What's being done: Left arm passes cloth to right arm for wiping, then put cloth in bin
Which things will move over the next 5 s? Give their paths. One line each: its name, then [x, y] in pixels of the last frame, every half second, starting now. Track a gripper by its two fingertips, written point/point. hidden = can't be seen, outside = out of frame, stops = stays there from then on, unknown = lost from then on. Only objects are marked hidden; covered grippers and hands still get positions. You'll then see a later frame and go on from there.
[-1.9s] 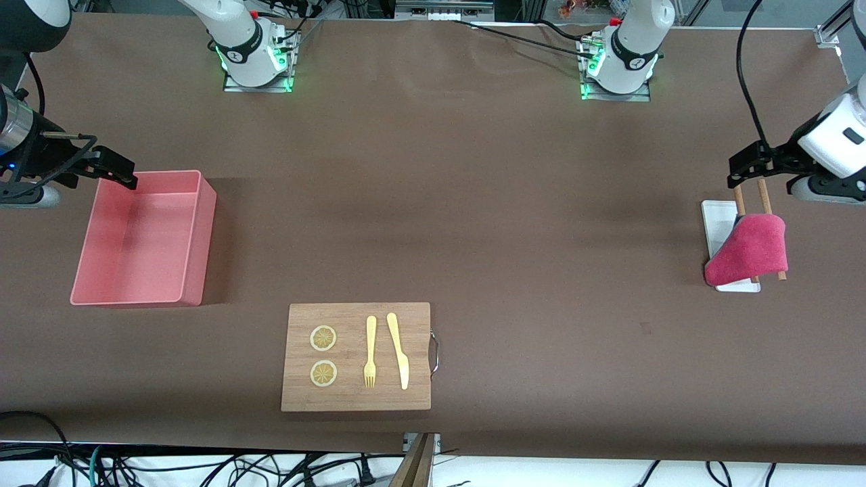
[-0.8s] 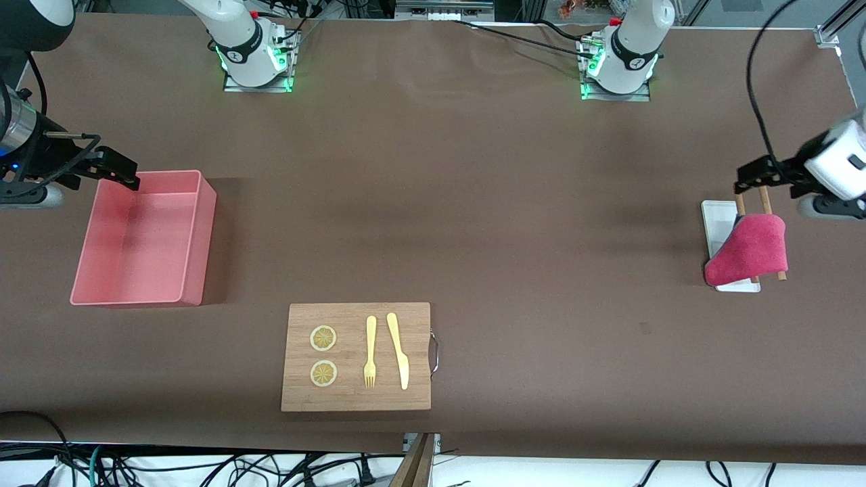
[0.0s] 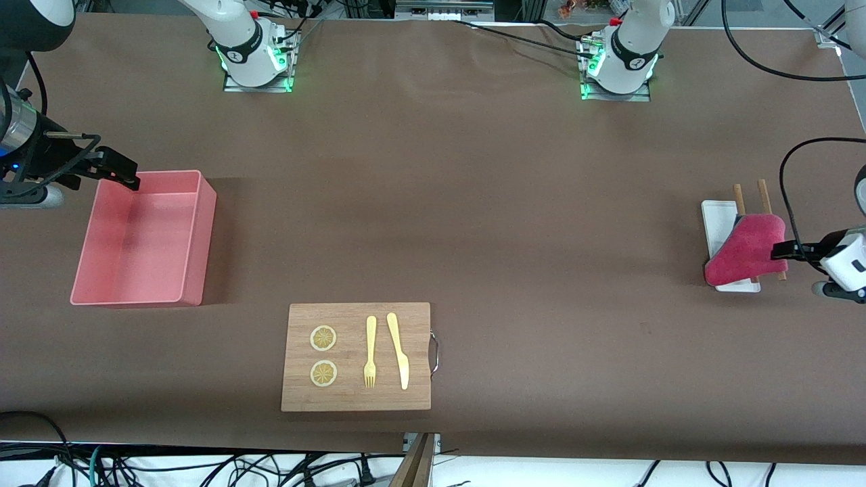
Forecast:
pink cloth: [750, 250] [750, 250] [750, 250] [750, 250] [755, 253] [713, 250] [625, 241] [535, 230] [444, 219] [405, 218] [410, 223]
robot's left gripper: [774, 255]/[814, 261] [770, 258]/[794, 261] [772, 259]/[788, 262] [778, 261]/[785, 262] [785, 263]/[785, 264] [772, 243]/[772, 243] [620, 216]/[620, 216] [504, 195]/[504, 195] [424, 185]/[424, 185] [417, 191]/[417, 192] [417, 192]/[417, 192]
robot's right gripper: [81, 185]/[135, 186] [81, 185]/[135, 186] [81, 185]/[135, 186] [81, 185]/[135, 186] [81, 185]/[135, 186] [80, 185]/[134, 186] [79, 185]/[133, 186] [92, 177]/[139, 174] [151, 180]/[188, 151] [264, 192]/[284, 143] [311, 237]/[316, 187]

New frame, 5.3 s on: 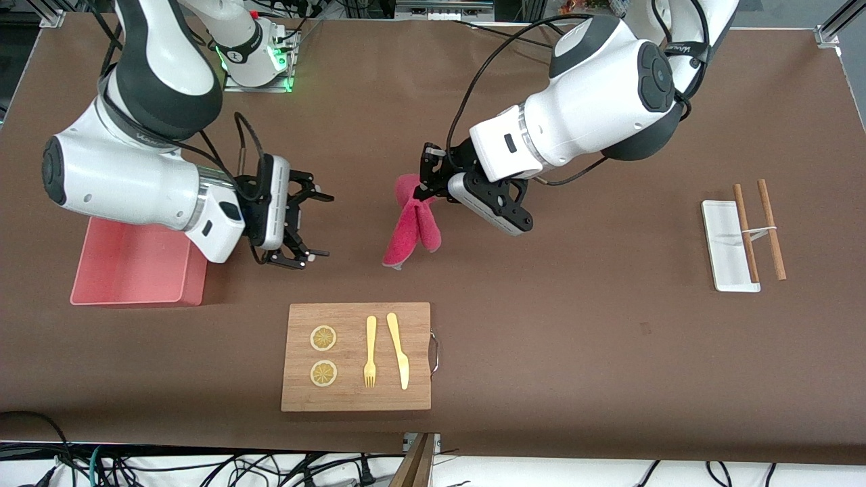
pink cloth: [413, 223] [415, 224] [417, 222] [417, 220] [420, 226] [416, 237] [350, 235] [285, 234] [238, 237] [250, 250] [263, 262]
robot's left gripper: [417, 192]/[417, 192] [417, 192]/[417, 192] [418, 193]/[418, 193] [418, 193]/[419, 193] [419, 193]/[419, 194] [415, 189]/[429, 198] [509, 184]/[555, 205] [612, 223]/[665, 235] [701, 228]/[757, 237] [706, 197]/[761, 210] [692, 204]/[746, 219]
robot's right gripper: [325, 252]/[329, 202] [375, 261]/[376, 210] [404, 264]/[404, 215] [409, 261]/[410, 219] [409, 245]/[410, 239] [401, 242]/[401, 241] [352, 247]/[352, 246] [255, 248]/[255, 247] [211, 226]/[212, 226] [227, 226]/[228, 226] [249, 241]/[250, 241]

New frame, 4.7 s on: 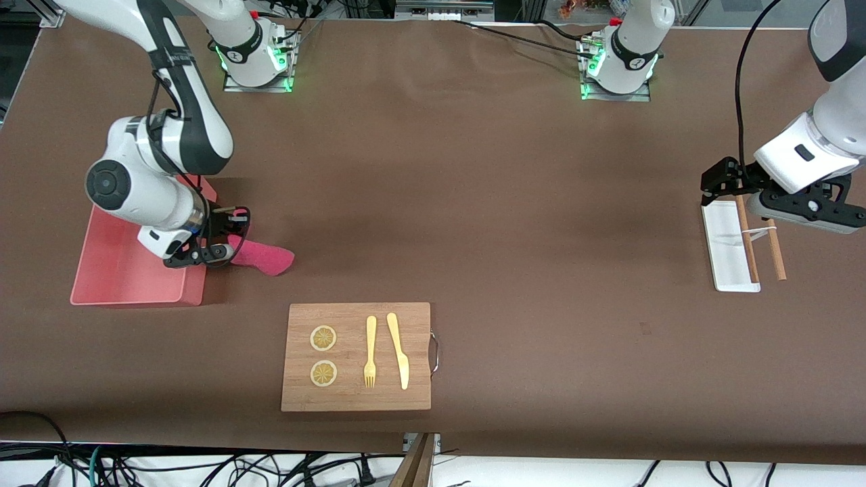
pink cloth: [258, 256] [268, 269] [304, 260] [335, 256] [365, 252] [344, 250] [289, 249] [243, 253] [204, 248] [147, 221] [157, 233]
robot's left gripper: [705, 201]/[760, 213] [686, 205]/[740, 220] [698, 189]/[750, 203] [700, 189]/[754, 202] [695, 187]/[748, 201] [699, 178]/[752, 192] [701, 164]/[755, 180] [698, 177]/[753, 193] [742, 182]/[798, 192] [726, 179]/[782, 192] [729, 170]/[785, 185]
robot's right gripper: [239, 233]/[240, 233] [267, 244]/[268, 244] [325, 235]/[325, 235] [382, 225]/[383, 225] [383, 227]/[384, 227] [331, 237]/[331, 237] [268, 240]/[269, 240] [223, 243]/[224, 243] [186, 223]/[187, 223] [127, 197]/[128, 197] [111, 192]/[112, 192]

